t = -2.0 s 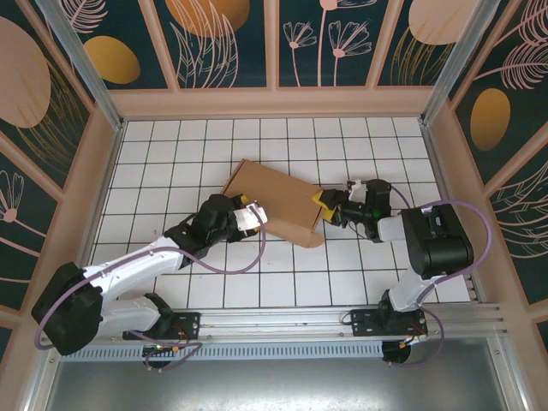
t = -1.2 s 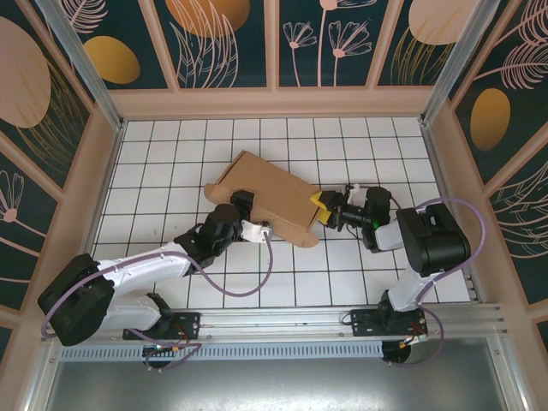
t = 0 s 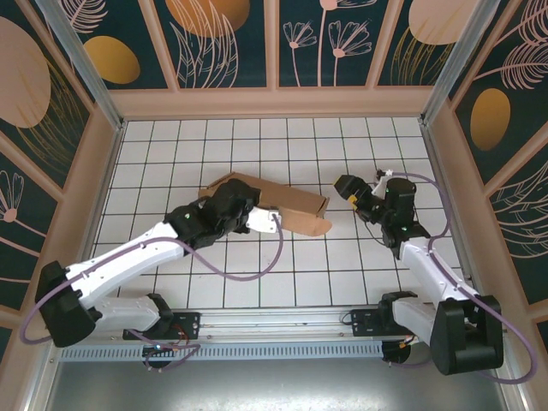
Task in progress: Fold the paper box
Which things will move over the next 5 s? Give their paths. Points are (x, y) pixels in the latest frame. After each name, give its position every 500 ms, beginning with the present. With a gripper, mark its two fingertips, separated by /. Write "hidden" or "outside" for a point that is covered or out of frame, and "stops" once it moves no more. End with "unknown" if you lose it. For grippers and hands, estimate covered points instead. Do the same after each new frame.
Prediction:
brown cardboard box: (268, 205) (277, 221) (283, 230) (283, 229) (283, 228) (283, 228) (283, 227) stops
robot's left gripper: (259, 196)/(258, 210) (266, 218)/(265, 233) (276, 215)/(277, 238) (276, 212)/(280, 235) (276, 192)/(284, 224) (250, 167)/(265, 197) (217, 190)/(230, 210) (220, 193)/(229, 207) (226, 201)/(227, 202) stops
robot's right gripper: (336, 182)/(349, 198) (325, 208)/(332, 215) (325, 207)/(335, 217) (346, 181)/(355, 185) (337, 171)/(351, 171) (330, 187)/(336, 179) (324, 213)/(327, 204) (328, 217)/(331, 209) (331, 215)/(333, 210) (336, 216)/(338, 211) (341, 213)/(341, 212)

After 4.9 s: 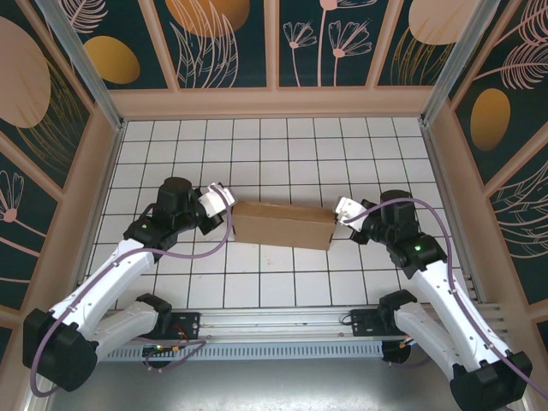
brown cardboard box: (283, 225) (284, 213) stops
robot's left gripper: (227, 202)/(227, 202) (229, 197)/(229, 197) (233, 197)/(234, 197) (236, 192)/(237, 192) (237, 191)/(237, 191) (236, 190)/(237, 190) (236, 192)/(236, 192) (235, 193)/(236, 193) (237, 185)/(238, 185) (238, 186)/(239, 186) (235, 196)/(235, 196)
robot's right gripper: (340, 213)/(341, 213) (340, 207)/(340, 207) (337, 198)/(337, 198) (337, 194)/(337, 194) (337, 194)/(337, 194) (336, 192)/(336, 192) (339, 197)/(339, 197) stops

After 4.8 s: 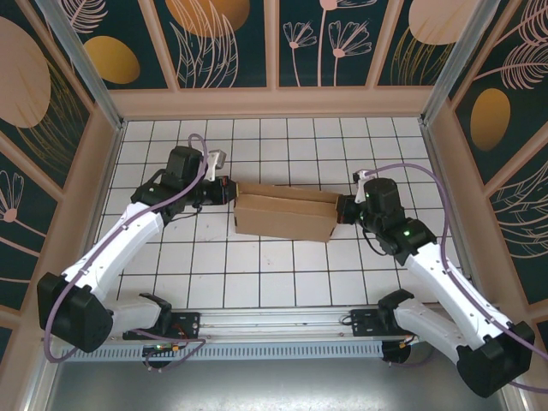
robot's left gripper: (237, 190)/(237, 190) (234, 197)/(235, 197) (235, 196)/(236, 196) (235, 201)/(235, 201) (234, 202)/(235, 202) (239, 203)/(240, 203) (239, 202)/(240, 202) (233, 207)/(241, 208) (229, 197)/(241, 197) (232, 206)/(241, 204) (234, 204)/(239, 203)
robot's right gripper: (339, 200)/(339, 200) (338, 200)/(338, 200) (338, 203)/(338, 203) (337, 203)/(337, 203) (338, 211)/(338, 211) (329, 201)/(342, 200) (346, 192)/(354, 195) (343, 205)/(349, 207) (341, 205)/(348, 208) (336, 209)/(343, 211) (331, 208)/(338, 211)

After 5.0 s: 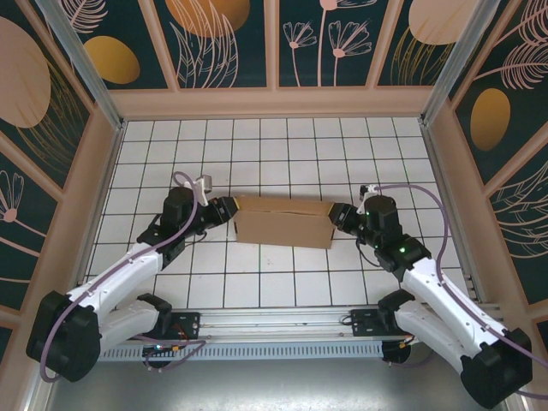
brown cardboard box: (284, 222) (284, 189) (283, 165) (275, 177) stops
robot's left gripper: (234, 204)/(238, 203) (228, 172)/(232, 169) (235, 151)/(239, 149) (226, 175)/(232, 174) (228, 198)/(239, 195) (214, 178)/(237, 173) (155, 199)/(187, 194) (144, 195)/(175, 189) (146, 187)/(177, 182) stops
robot's right gripper: (331, 208)/(337, 211) (324, 179)/(330, 183) (328, 147)/(334, 150) (319, 176)/(324, 177) (313, 194)/(322, 196) (317, 174)/(339, 176) (351, 189)/(382, 189) (368, 197)/(397, 200) (368, 181)/(396, 184) stops

